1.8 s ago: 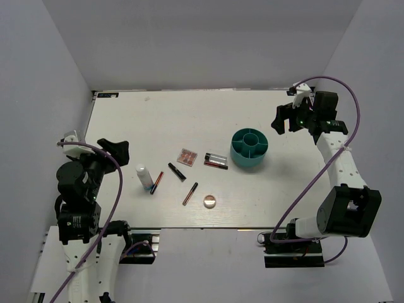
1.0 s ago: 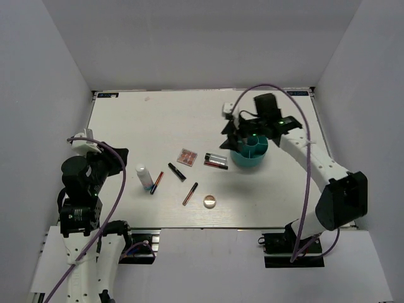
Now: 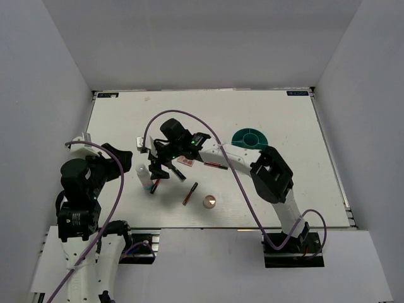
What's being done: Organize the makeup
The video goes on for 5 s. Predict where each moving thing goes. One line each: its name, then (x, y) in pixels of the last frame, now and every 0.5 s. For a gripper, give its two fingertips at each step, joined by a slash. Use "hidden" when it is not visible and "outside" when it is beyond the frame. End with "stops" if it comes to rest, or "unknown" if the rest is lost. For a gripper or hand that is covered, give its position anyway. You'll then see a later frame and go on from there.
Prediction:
white bottle with blue base: (145, 177) (145, 177) (146, 176) (180, 135) (231, 113) (256, 123) (256, 130) (254, 135) (254, 142) stops
red lip pencil with black cap: (157, 183) (157, 183) (157, 183) (159, 184) (160, 184) (159, 184) (157, 183) (154, 182) (150, 180) (148, 178) (148, 175)
robot's left gripper: (114, 158)/(130, 151) (114, 157)/(130, 151) (112, 158)/(129, 151) (118, 155)/(132, 151) (136, 168)/(149, 162) (141, 176)/(153, 168) (141, 181)/(155, 174) (139, 177)/(154, 171) (147, 173)/(162, 171) (143, 173)/(158, 173) (146, 170)/(149, 170)
robot's right gripper: (150, 178)/(149, 160) (143, 181)/(141, 163) (143, 177)/(142, 168) (173, 126)/(175, 116) (231, 109)/(238, 101) (258, 120)/(266, 114) (252, 126)/(259, 120) (252, 130)/(259, 125) (252, 141)/(259, 136) (252, 139)/(262, 130) (256, 136)/(266, 127)

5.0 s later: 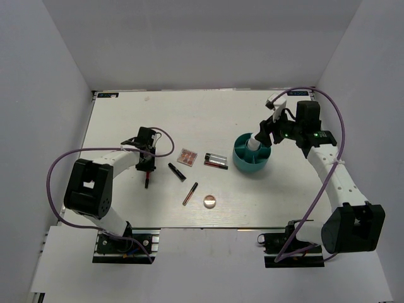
red lip pencil with black cap: (148, 176) (163, 151) (205, 136) (236, 125) (246, 127) (247, 136) (243, 143) stops
robot's left gripper: (146, 170)/(149, 170) (155, 154)/(157, 154) (208, 122)/(210, 122) (237, 118)/(239, 119) (250, 119)/(251, 120) (249, 132)/(250, 133) (244, 130)/(250, 134) (233, 112)/(233, 112) (198, 164)/(207, 167) (191, 183)/(200, 186) (190, 188)/(198, 191)
robot's right gripper: (255, 136)/(266, 127) (257, 137)/(269, 126) (261, 136)/(272, 128) (265, 138)/(276, 131) (267, 139)/(281, 131) (268, 139)/(282, 131) (266, 140)/(281, 131) (265, 142)/(272, 136) (259, 154)/(265, 146) (257, 160)/(265, 150) (257, 161)/(265, 151)

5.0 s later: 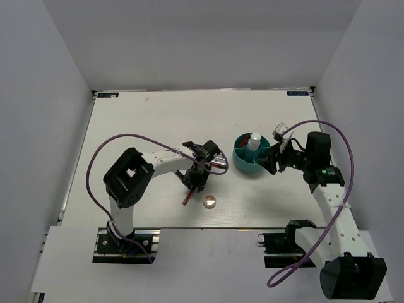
orange-red lip gloss tube: (190, 194) (202, 174) (222, 147) (239, 128) (243, 126) (243, 132) (243, 139) (243, 141) (243, 141) hidden hidden
robot's left gripper: (190, 188)/(198, 191) (195, 184)/(197, 184) (225, 132)/(227, 133) (242, 120)/(244, 121) (246, 119)/(248, 119) (245, 126)/(247, 127) (244, 127)/(249, 129) (235, 125)/(236, 126) (182, 164)/(189, 164) (167, 178)/(177, 174) (165, 181)/(175, 176)
robot's right gripper: (257, 161)/(265, 151) (257, 162)/(266, 150) (258, 161)/(266, 151) (259, 161)/(268, 151) (259, 161)/(268, 151) (259, 161)/(268, 150) (258, 161)/(269, 150) (256, 164)/(260, 155) (237, 174)/(237, 165) (217, 169)/(218, 159) (208, 157)/(209, 153)

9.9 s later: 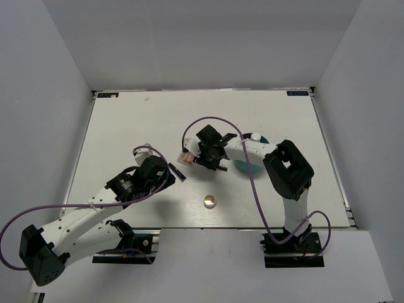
dark red lip gloss tube: (215, 167) (217, 159) (222, 146) (230, 133) (234, 130) (235, 130) (235, 131) (235, 131) hidden hidden hidden
robot's right gripper: (209, 168)/(211, 162) (211, 168)/(211, 167) (217, 135)/(217, 134) (224, 129)/(225, 128) (231, 122)/(232, 121) (234, 122)/(235, 122) (236, 123)/(237, 123) (235, 126)/(237, 126) (236, 128)/(237, 128) (237, 129)/(239, 128) (239, 132)/(240, 131)

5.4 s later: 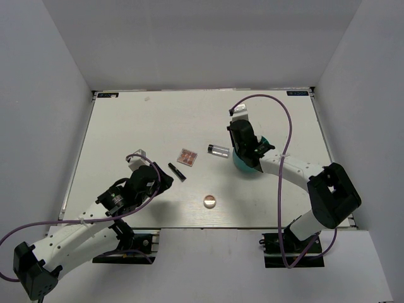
robot's left gripper: (163, 183)/(172, 178) (163, 183)/(172, 178) (163, 183)/(172, 178) (163, 183)/(172, 178) (162, 184)/(172, 179) (165, 182)/(180, 175) (167, 169)/(181, 162) (164, 170)/(174, 164) (164, 171)/(174, 165) (168, 170)/(175, 166) (173, 164)/(176, 163)
robot's right gripper: (239, 133)/(240, 132) (238, 134)/(240, 133) (238, 134)/(240, 134) (237, 134)/(241, 133) (226, 129)/(230, 128) (204, 153)/(205, 149) (212, 160)/(212, 157) (221, 155)/(222, 153) (225, 154)/(226, 153) (226, 155)/(227, 153) (226, 156)/(230, 148)

